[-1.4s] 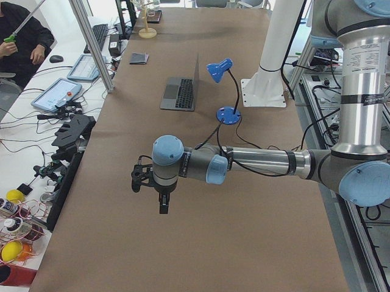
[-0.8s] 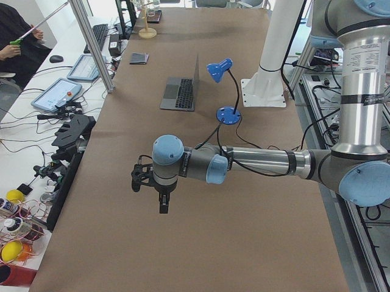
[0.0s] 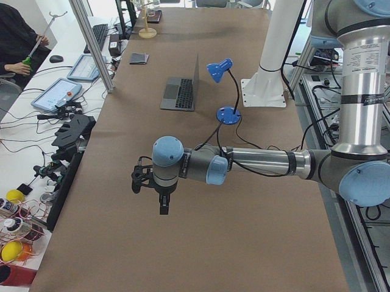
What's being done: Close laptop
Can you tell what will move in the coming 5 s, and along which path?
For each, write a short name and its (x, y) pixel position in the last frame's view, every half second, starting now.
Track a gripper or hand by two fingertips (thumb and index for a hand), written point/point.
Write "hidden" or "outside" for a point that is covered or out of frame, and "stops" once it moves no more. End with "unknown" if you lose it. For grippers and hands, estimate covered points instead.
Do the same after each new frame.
hand on the left: (27, 65)/(32, 70) (27, 72)/(29, 77) (27, 79)/(26, 84) (26, 84)/(24, 90) (26, 84)/(23, 91) (26, 85)/(23, 91) (26, 85)/(22, 92) (25, 86)/(21, 92) (22, 85)/(22, 91) (19, 83)/(21, 89) (19, 83)/(21, 89)
hand on the right: (38, 38)/(44, 44) (43, 40)/(48, 45) (48, 42)/(52, 46) (52, 44)/(55, 47) (52, 44)/(55, 47) (51, 44)/(55, 47) (51, 45)/(55, 48) (51, 46)/(54, 49) (51, 45)/(54, 48) stops
robot's left gripper: (164, 210)/(165, 188) (164, 211)/(165, 188) (164, 211)/(166, 189) (165, 211)/(166, 189) (164, 211)/(165, 188) (164, 210)/(165, 188) (160, 206)/(162, 184) (156, 191)/(160, 170) (152, 146)/(156, 129) (166, 119)/(167, 113) (177, 109)/(177, 109)
robot's right gripper: (193, 3)/outside (193, 3)/outside (192, 3)/outside (192, 3)/outside (192, 3)/outside (192, 3)/outside (191, 4)/outside (187, 7)/(187, 3) (180, 17)/(180, 13) (180, 33)/(181, 30) (192, 39)/(192, 39)

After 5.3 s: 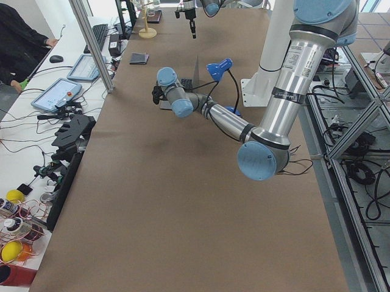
robot's left gripper: (187, 107)/(187, 107) (200, 103)/(200, 103) (207, 99)/(207, 99) (209, 92)/(209, 92) (208, 89)/(208, 89) (201, 90)/(201, 90) (195, 91)/(195, 91) (192, 92)/(192, 92) (186, 92)/(186, 92) (178, 97)/(178, 97) (174, 99)/(174, 99)
robot's right gripper: (202, 44)/(202, 44) (210, 48)/(210, 48) (213, 51)/(213, 51) (214, 53)/(214, 53) (214, 55)/(214, 55) (209, 60)/(209, 60) (198, 64)/(198, 64) (189, 65)/(189, 65) (183, 67)/(183, 67) (179, 69)/(179, 69) (173, 74)/(173, 74)

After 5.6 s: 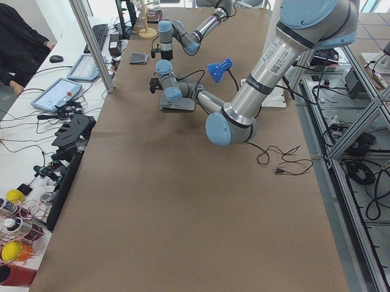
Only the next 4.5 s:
robot's left gripper: (173, 100)/(173, 100) (167, 103)/(167, 103) (165, 106)/(165, 106) (163, 101)/(163, 101) (154, 102)/(154, 94) (128, 134)/(132, 118) (131, 184)/(138, 165) (155, 218)/(160, 196) (168, 219)/(170, 196) (163, 213)/(164, 190)
robot's right gripper: (169, 79)/(169, 79) (168, 81)/(168, 81) (167, 81)/(167, 81) (163, 75)/(163, 75) (157, 59)/(157, 59) (155, 38)/(155, 34) (165, 16)/(162, 10) (186, 10)/(184, 5) (192, 8)/(192, 4) (191, 6)/(191, 3)

